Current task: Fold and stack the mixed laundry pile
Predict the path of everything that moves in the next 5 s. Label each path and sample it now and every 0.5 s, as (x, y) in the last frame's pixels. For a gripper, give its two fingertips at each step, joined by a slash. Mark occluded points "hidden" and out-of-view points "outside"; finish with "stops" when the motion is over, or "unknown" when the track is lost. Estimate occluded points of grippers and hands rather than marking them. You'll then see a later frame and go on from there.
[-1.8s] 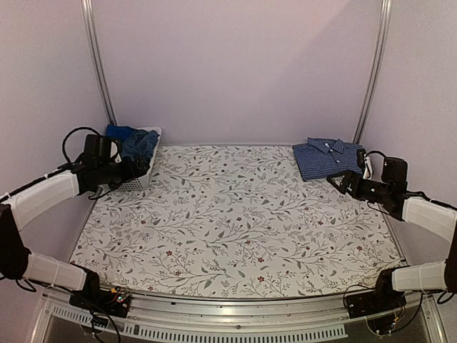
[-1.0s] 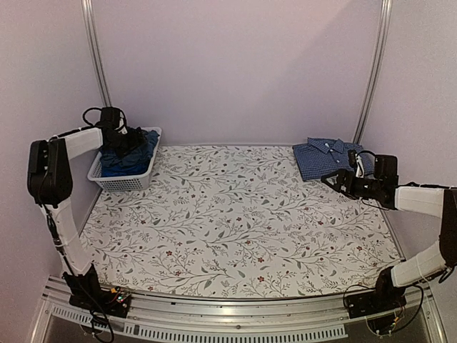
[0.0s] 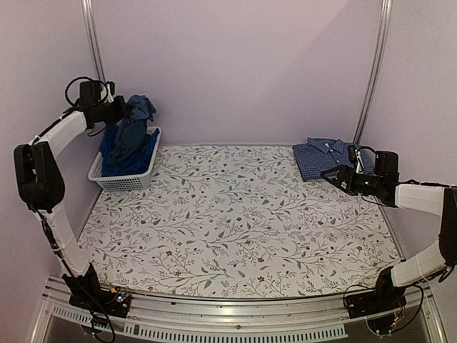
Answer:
dark teal T-shirt: (132, 129) (181, 83) (226, 192) (253, 225) (253, 226) (253, 225) (253, 217) (248, 211) (241, 206) (224, 175) (199, 129)
robot's left gripper: (132, 109)/(132, 109) (178, 65)/(179, 65) (232, 172)/(232, 172) (227, 205)/(243, 216) (203, 203)/(217, 203) (227, 194)/(227, 194) (245, 159)/(245, 159) (225, 149)/(225, 149) (210, 155)/(210, 155) (163, 86)/(164, 86) (173, 71)/(173, 71)
robot's right gripper: (322, 174)/(332, 181) (322, 168)/(332, 174) (321, 164)/(330, 171) (309, 176)/(320, 181) (276, 201)/(289, 202) (272, 203)/(287, 204) (270, 184)/(282, 175) (278, 201)/(290, 188) (270, 212)/(275, 208) (268, 99)/(268, 99) (278, 96)/(278, 96)

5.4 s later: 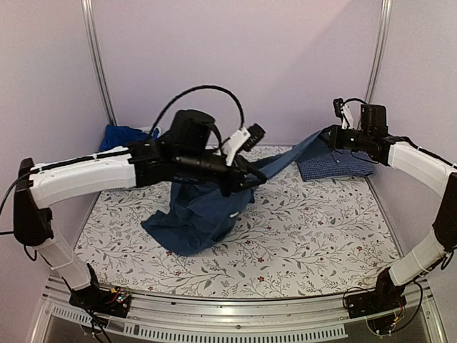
dark teal T-shirt: (217, 202) (268, 212) (263, 216) (259, 225) (256, 232) (258, 230) (265, 216) (265, 215) (250, 240) (253, 238) (257, 235)
robot's left gripper: (264, 180)/(265, 181) (199, 153)/(214, 156) (204, 180)/(217, 181) (211, 238)/(215, 239) (176, 182)/(187, 180) (210, 192)/(224, 192) (197, 174)/(198, 174) (189, 197)/(196, 197) (174, 202)/(189, 200) (200, 209)/(210, 210) (205, 214)/(205, 214)
robot's right gripper: (319, 133)/(319, 133) (326, 156)/(326, 156) (325, 166)/(325, 167) (324, 163)/(325, 163) (303, 172)/(303, 172) (303, 170)/(303, 170) (336, 151)/(336, 151) (337, 125)/(337, 125) (290, 221)/(290, 221) (293, 213)/(293, 213) (304, 204)/(304, 204)

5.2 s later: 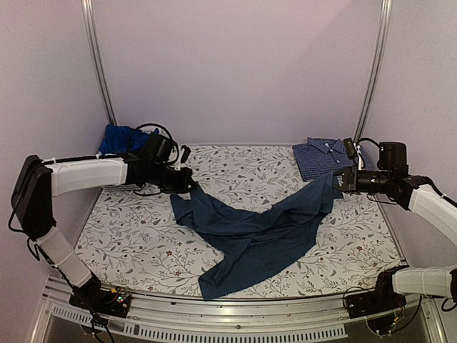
dark teal T-shirt: (258, 234) (276, 181) (276, 143) (258, 174) (239, 211) (242, 229) (242, 229) (240, 221) (239, 214) stops
robot's left gripper: (195, 187)/(195, 187) (154, 96)/(154, 96) (128, 63)/(128, 63) (138, 66)/(138, 66) (151, 139)/(161, 135) (152, 148)/(176, 140) (168, 190)/(189, 186) (172, 173)/(189, 169) (166, 167)/(187, 164) (174, 202)/(195, 203) (150, 234)/(167, 226)
robot's right gripper: (323, 180)/(323, 180) (363, 83)/(363, 83) (404, 30)/(404, 30) (383, 41)/(383, 41) (313, 108)/(322, 113) (306, 134)/(322, 140) (292, 181)/(306, 185) (285, 181)/(299, 186) (287, 172)/(302, 177) (306, 207)/(319, 212) (330, 228)/(342, 236)

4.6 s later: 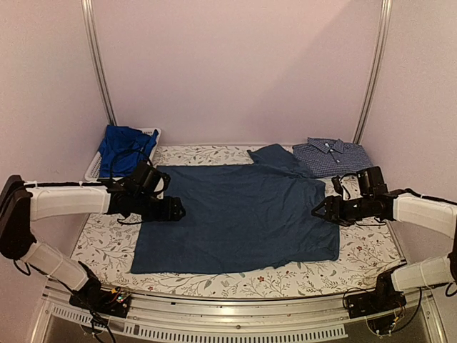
dark teal T-shirt: (239, 214) (239, 214) (239, 214) (239, 214) (239, 214) (239, 212) (240, 208) (240, 203) stops
robot's left gripper: (166, 215)/(185, 213) (147, 241)/(163, 231) (136, 258)/(150, 245) (138, 271)/(147, 263) (135, 278)/(141, 272) (135, 264)/(135, 264) (129, 243)/(129, 243) (131, 225)/(131, 225) (137, 214)/(137, 214) (140, 214)/(140, 214) (137, 208)/(146, 202)
robot's right gripper: (312, 213)/(325, 218) (332, 232)/(344, 241) (332, 254)/(338, 258) (334, 253)/(334, 253) (334, 252)/(334, 252) (334, 242)/(334, 242) (336, 233)/(337, 233) (333, 215)/(333, 216) (327, 209)/(328, 209) (323, 205)/(324, 206) (324, 193)/(334, 200)

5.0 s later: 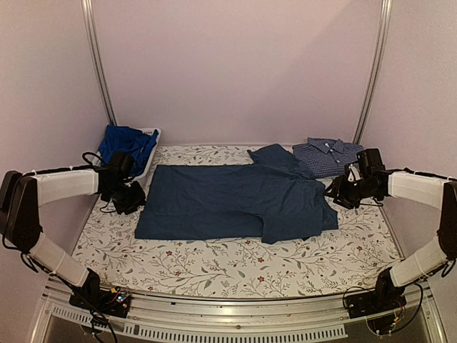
robot's left gripper: (137, 209)/(145, 203) (159, 225)/(170, 219) (147, 231)/(157, 225) (193, 216)/(208, 214) (234, 228)/(246, 229) (231, 223)/(244, 223) (225, 222)/(238, 222) (224, 223)/(237, 223) (224, 223)/(237, 223) (223, 224)/(236, 223) (233, 231)/(246, 233)
robot's right gripper: (324, 193)/(333, 200) (317, 212)/(325, 219) (314, 225)/(321, 232) (319, 225)/(328, 233) (311, 253)/(316, 257) (305, 241)/(309, 243) (297, 246)/(303, 247) (297, 243)/(304, 243) (297, 239)/(303, 239) (299, 235)/(300, 235) (308, 244)/(308, 244)

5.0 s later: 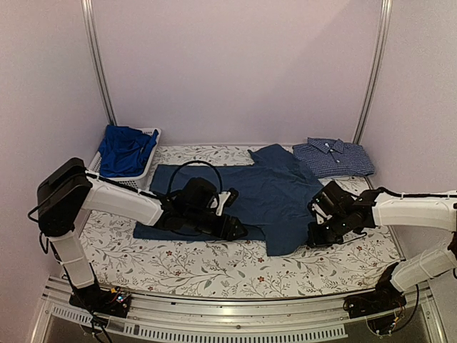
robot's left gripper: (234, 232)/(247, 234) (248, 243)/(261, 251) (264, 249)/(277, 259) (270, 248)/(271, 249) stops
robot's right gripper: (308, 244)/(309, 244) (310, 255)/(310, 255) (309, 256)/(309, 256) (306, 255)/(314, 255) (302, 256)/(309, 256) (302, 256)/(302, 256) (312, 258)/(312, 258) (299, 258)/(305, 257) (296, 254)/(302, 253) (295, 253)/(301, 251) (303, 251)/(304, 251)

